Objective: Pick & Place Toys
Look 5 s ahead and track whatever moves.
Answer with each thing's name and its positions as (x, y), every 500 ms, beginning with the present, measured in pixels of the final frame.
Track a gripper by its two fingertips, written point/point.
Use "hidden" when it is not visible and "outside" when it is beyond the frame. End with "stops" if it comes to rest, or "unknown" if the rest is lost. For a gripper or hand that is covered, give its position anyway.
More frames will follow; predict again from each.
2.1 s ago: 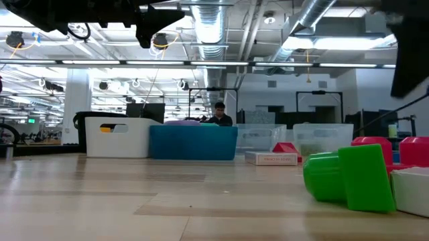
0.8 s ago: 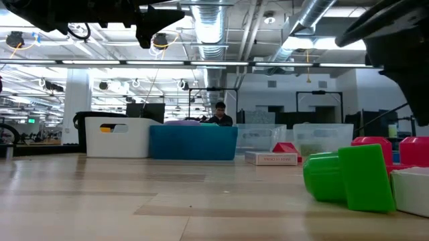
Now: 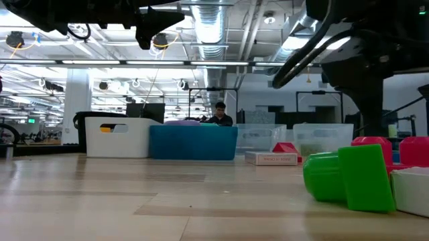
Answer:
blue toy block: (391, 165) (391, 165) (391, 165) (391, 165) (391, 165) (391, 165) (386, 145) (375, 123) (342, 96) (272, 26) (262, 4)
robot's left gripper: (184, 15)/outside (184, 15)/outside (184, 16)/outside (184, 16)/outside (184, 16)/outside (184, 16)/outside (184, 16)/outside (184, 16)/outside (182, 17)/outside (179, 10)/outside outside
robot's right gripper: outside/(379, 133) (423, 147)/(366, 142) outside/(375, 157) outside/(379, 161) (427, 170)/(374, 164) (415, 168)/(376, 163) (410, 169)/(389, 167) (353, 108)/(341, 110) (307, 80)/(307, 85) (251, 5)/(262, 12) outside

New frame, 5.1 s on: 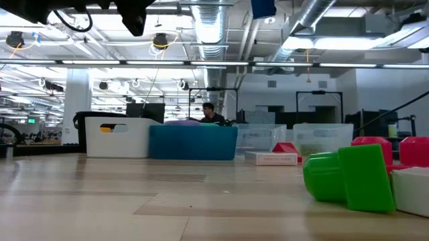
blue toy block: (263, 3) (275, 35) (303, 67) (325, 86) hidden hidden hidden hidden hidden hidden hidden
red triangular block: (286, 153) (286, 153) (286, 153) (286, 153) (286, 153) (285, 153) (281, 153) (277, 153) (277, 153) (277, 143) (288, 110)
white card box with red lettering: (271, 158) (271, 158) (271, 158) (271, 158) (271, 158) (270, 158) (265, 158) (259, 158) stops
robot's left gripper: outside outside (179, 9)/outside (181, 21)/(183, 7) (181, 21)/(183, 7) (181, 28)/(183, 14) (181, 24)/(183, 11) (181, 25)/(183, 12) stops
robot's right gripper: outside (258, 27)/(268, 24) (305, 65)/(314, 60) (310, 91)/(320, 89) (288, 98)/(310, 94) (273, 91)/(294, 97) (270, 137)/(294, 142) (260, 152)/(286, 155) (261, 151)/(283, 153) (268, 149)/(279, 150) (270, 96)/(281, 99)

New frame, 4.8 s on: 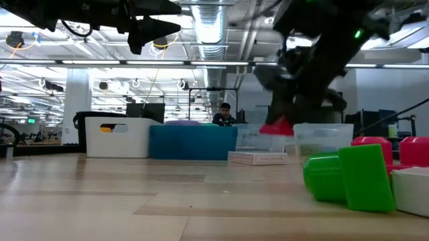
red triangular block: (277, 127) (304, 84) (322, 86) (311, 116) hidden hidden hidden hidden hidden hidden hidden
robot's right gripper: (269, 124)/(280, 127) (296, 80)/(306, 83) (314, 83)/(323, 83) (308, 88)/(332, 86) (298, 78)/(320, 85) (336, 114)/(362, 120) (354, 163)/(386, 159) (359, 165)/(384, 160) (358, 162)/(376, 158) (353, 162)/(374, 162) (349, 164)/(366, 166)

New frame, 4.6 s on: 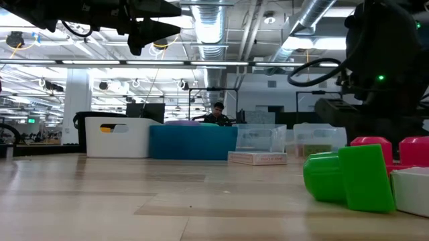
robot's right gripper: (353, 162)/(374, 163) (345, 164)/(363, 167) (332, 163)/(349, 166) (308, 157)/(323, 160) (316, 163)/(331, 166) (346, 167)/(358, 168) (353, 148)/(364, 149) (357, 150)/(387, 152) (365, 156)/(403, 156) (350, 156)/(385, 155) (343, 158)/(376, 155)

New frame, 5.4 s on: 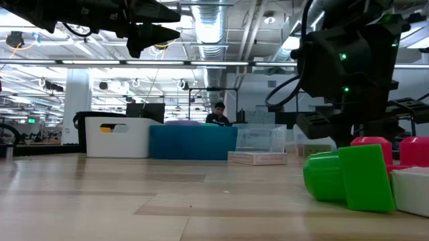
green two-stud block: hidden (339, 116) (282, 31) (253, 34) (229, 32) (225, 31) (223, 31) (218, 31) (216, 38) (200, 74) (154, 93)
robot's left gripper: (179, 33)/(180, 19) (180, 33)/(181, 19) (181, 54)/(182, 36) (184, 43)/(184, 22) (198, 33)/(194, 8) (213, 40)/(209, 5) (217, 46)/(216, 7) (217, 48)/(218, 17) (217, 41)/(217, 22) (204, 74)/(208, 66) (141, 91)/(151, 93)
robot's right gripper: (353, 173)/(370, 170) (335, 129)/(350, 127) (282, 45)/(289, 47) (252, 42)/(256, 41) (234, 44)/(238, 42) (232, 42)/(234, 40) (230, 42)/(232, 38) (221, 41)/(224, 37) (220, 40)/(224, 37) (210, 22)/(226, 21) (221, 6)/(245, 17)

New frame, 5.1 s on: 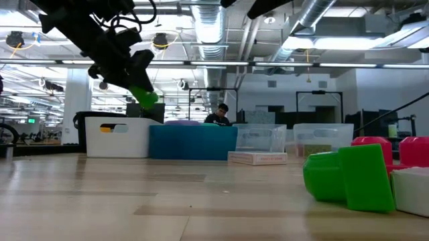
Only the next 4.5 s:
green two-stud block: (143, 96) (127, 115) (114, 131) stops
robot's left gripper: (139, 90)/(151, 91) (158, 88)/(172, 78) (201, 29)/outside (234, 56)/(243, 34) (178, 20)/outside (148, 24)/outside stops
robot's right gripper: (224, 5)/(249, 17) outside/(262, 10) outside/(276, 11) (294, 32)/(318, 33) (275, 121)/(298, 114) (251, 129)/(274, 130) (249, 136)/(272, 139) (251, 144)/(274, 148) (256, 158)/(279, 158) (260, 167)/(283, 165)

